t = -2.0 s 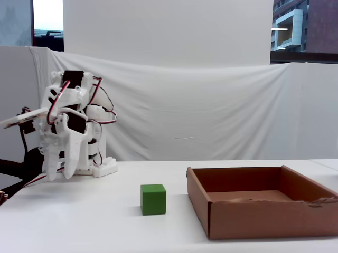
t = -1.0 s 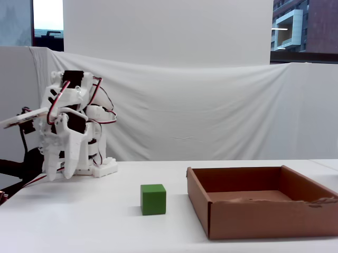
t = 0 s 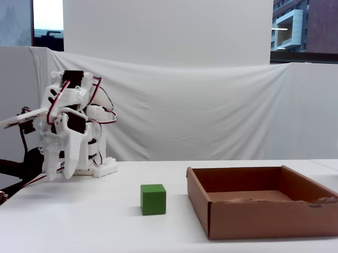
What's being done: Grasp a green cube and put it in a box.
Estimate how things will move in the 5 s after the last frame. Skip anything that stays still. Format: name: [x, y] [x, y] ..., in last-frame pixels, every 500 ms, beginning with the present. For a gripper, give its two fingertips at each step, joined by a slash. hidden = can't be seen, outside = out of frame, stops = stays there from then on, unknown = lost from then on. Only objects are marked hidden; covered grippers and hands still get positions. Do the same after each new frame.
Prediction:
white robot gripper: [52, 180]/[68, 178] [52, 180]/[68, 178] [62, 178]/[81, 176] [79, 174]/[102, 173] [96, 171]/[124, 169] [109, 174]/[140, 173] [113, 179]/[151, 176] [125, 187]/[168, 182] [130, 192]/[174, 186] [132, 196]/[176, 190] [134, 198]/[174, 193]

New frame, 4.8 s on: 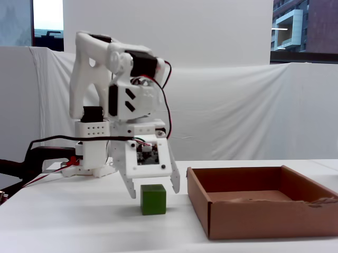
green cube: [153, 199] [151, 199] [148, 200] [147, 196] [155, 176] [176, 164] [198, 154] [208, 161] [215, 172] [217, 180] [215, 186]
white robot gripper: [134, 198]/[177, 192] [134, 199]/[170, 195] [134, 200]/[163, 197] [133, 196]/[160, 194] [141, 177]/[168, 175] [161, 166]/[188, 161] [184, 157]/[209, 150] [195, 164]/[218, 157] [201, 174]/[223, 167] [204, 182]/[225, 174] [201, 174]/[224, 168]

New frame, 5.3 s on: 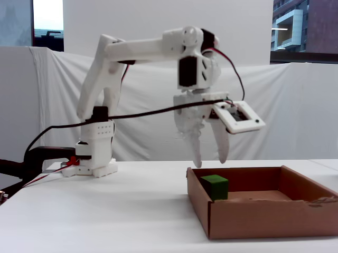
white robot gripper: [199, 167]/[222, 162] [129, 129]/[162, 129] [73, 147]/[97, 143] [47, 174]/[61, 172] [42, 179]/[54, 178] stops

